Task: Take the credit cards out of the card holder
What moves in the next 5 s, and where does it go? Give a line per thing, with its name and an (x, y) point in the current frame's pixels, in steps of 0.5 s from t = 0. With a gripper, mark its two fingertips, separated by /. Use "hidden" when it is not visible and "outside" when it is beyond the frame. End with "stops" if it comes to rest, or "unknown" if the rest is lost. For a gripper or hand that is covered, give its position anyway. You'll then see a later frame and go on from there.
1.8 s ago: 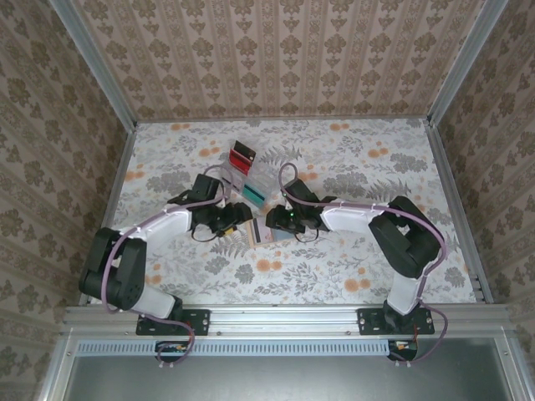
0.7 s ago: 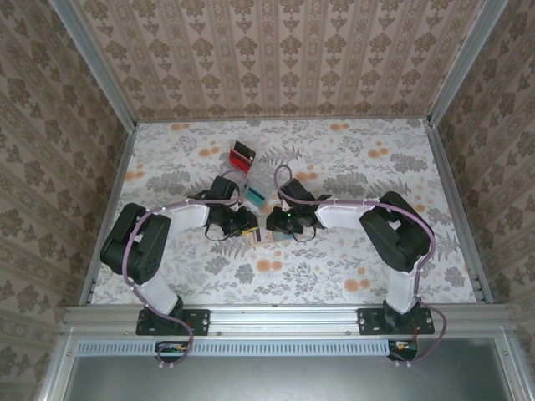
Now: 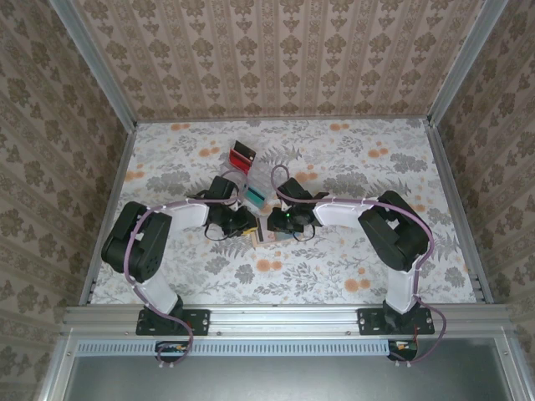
pale pink card with black stripe: (266, 229) (266, 229) (265, 228) (265, 228) (265, 228) (265, 228) (268, 228) (277, 226) (276, 206) (275, 190) (274, 182)
robot's left gripper: (253, 230)/(256, 228) (254, 229)/(255, 228) (254, 228)/(255, 228) (254, 228)/(255, 228) (255, 228)/(255, 228) (254, 228)/(255, 228) (251, 229)/(252, 228) (246, 227)/(251, 224) (250, 209)/(263, 201) (263, 192)/(270, 184) (273, 177)/(273, 177)
robot's right gripper: (270, 228)/(276, 228) (271, 228)/(275, 229) (273, 227)/(277, 228) (271, 227)/(275, 229) (271, 229)/(274, 230) (272, 228)/(272, 228) (277, 227)/(278, 227) (283, 225)/(283, 225) (288, 209)/(289, 209) (282, 190)/(282, 191) (282, 184)/(284, 187)

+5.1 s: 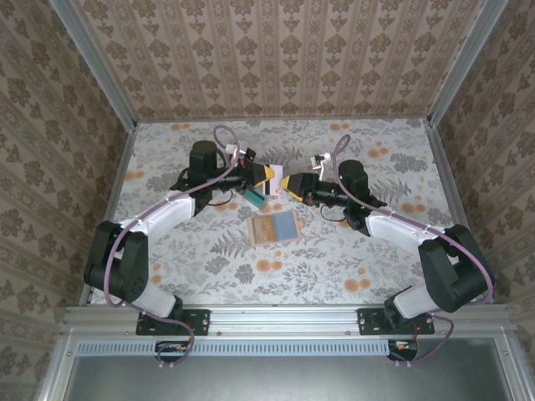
pale pink card with black stripe: (273, 180) (271, 170) (270, 170) (248, 171) (232, 174) stops
robot's left gripper: (273, 175)/(273, 175) (270, 165)/(270, 165) (265, 169)/(268, 164) (210, 194)/(225, 175) (188, 213)/(206, 193) (186, 214)/(205, 195) (187, 214)/(205, 196) (186, 214)/(205, 196) (187, 213)/(205, 195) (190, 212)/(208, 194) (208, 216)/(227, 200)
robot's right gripper: (281, 183)/(285, 188) (277, 176)/(279, 180) (279, 176)/(279, 176) (257, 177)/(257, 177) (236, 175)/(236, 174) (234, 174)/(234, 174) (235, 176)/(235, 175) (235, 180)/(237, 177) (234, 179)/(239, 174) (254, 196)/(272, 189) (268, 222)/(286, 220)

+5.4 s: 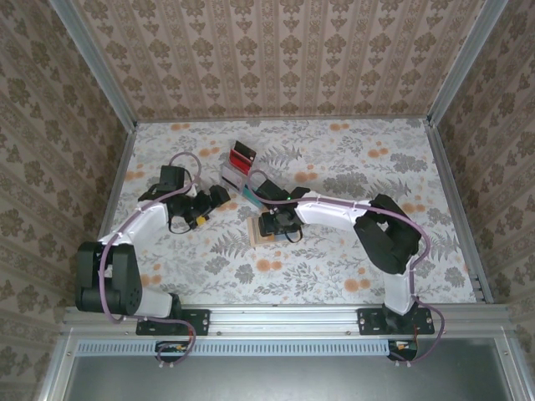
robot's left gripper: (209, 217)/(228, 201) (212, 218)/(231, 203) (236, 220)/(246, 213) (253, 230)/(258, 227) (255, 229)/(260, 226) (259, 227)/(262, 225) (260, 226)/(260, 226) (253, 226)/(261, 221) (266, 222)/(279, 213) (250, 221)/(262, 213) (257, 224)/(262, 220)
robot's right gripper: (267, 230)/(283, 228) (273, 232)/(285, 230) (276, 231)/(284, 230) (276, 231)/(282, 230) (277, 231)/(281, 231) (277, 231)/(281, 231) (272, 225)/(287, 224) (275, 214)/(294, 215) (285, 210)/(305, 212) (278, 215)/(291, 215) (276, 223)/(283, 223)

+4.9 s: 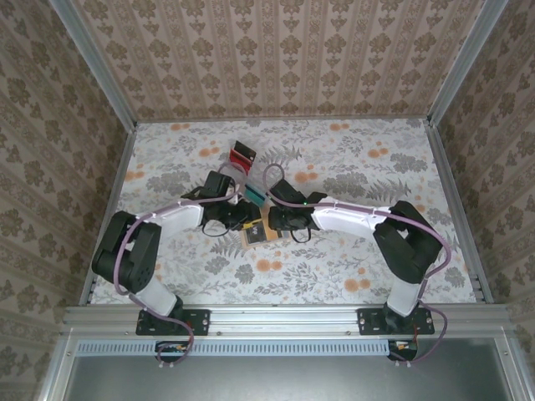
orange credit card: (269, 226) (271, 225) (272, 226) (271, 226) (271, 226) (270, 225) (268, 223) (255, 217) (250, 202) (251, 181) (250, 172)
robot's left gripper: (255, 222)/(261, 218) (260, 229)/(264, 226) (262, 229)/(266, 226) (261, 230)/(266, 227) (263, 230)/(266, 228) (263, 229)/(265, 228) (262, 228)/(263, 227) (249, 224)/(249, 224) (248, 200)/(248, 200) (250, 176)/(250, 176) (246, 174)/(246, 174)
robot's right gripper: (274, 221)/(282, 221) (279, 226)/(284, 226) (278, 229)/(283, 229) (277, 230)/(282, 230) (276, 230)/(281, 230) (278, 230)/(282, 230) (280, 229)/(282, 229) (279, 227)/(283, 227) (271, 204)/(287, 209) (261, 180)/(268, 188) (260, 175)/(262, 177)

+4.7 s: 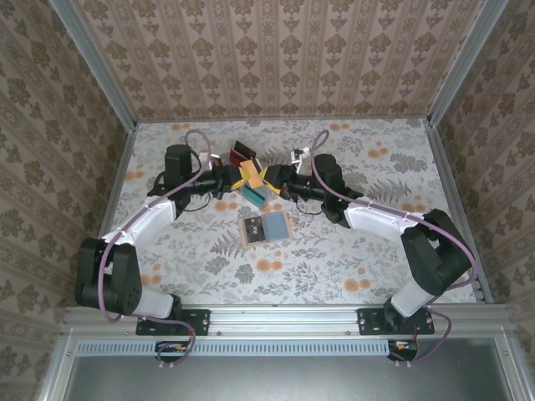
orange credit card: (252, 173) (249, 172) (262, 171) (261, 173) (259, 174) (260, 174) (260, 171) (260, 171) (262, 174) stops
robot's left gripper: (248, 177)/(248, 177) (243, 180)/(244, 177) (198, 206)/(217, 190) (189, 209)/(211, 194) (191, 212)/(212, 197) (192, 215)/(214, 199) (194, 215)/(215, 199) (194, 216)/(215, 200) (195, 216)/(216, 201) (197, 217)/(217, 201) (200, 217)/(220, 202)
robot's right gripper: (260, 175)/(265, 181) (261, 176)/(261, 176) (272, 175)/(272, 175) (264, 167)/(264, 167) (265, 175)/(265, 175) (268, 174)/(269, 174) (268, 173)/(268, 172) (268, 172)/(269, 171) (269, 177)/(269, 176) (266, 173)/(275, 168) (259, 209)/(276, 202)

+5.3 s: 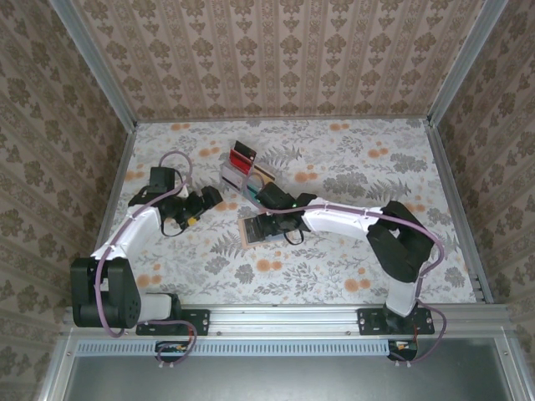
robot's left gripper: (200, 217)/(220, 202) (211, 218)/(230, 205) (235, 225)/(246, 218) (245, 230)/(249, 228) stops
robot's right gripper: (259, 228)/(275, 224) (258, 221)/(264, 221) (258, 226)/(264, 226) (261, 226)/(266, 227) (265, 225)/(269, 225) (265, 224)/(268, 225) (264, 225)/(268, 226) (266, 227)/(267, 227) (269, 227)/(271, 228) (265, 231)/(269, 232) (262, 234)/(265, 235)

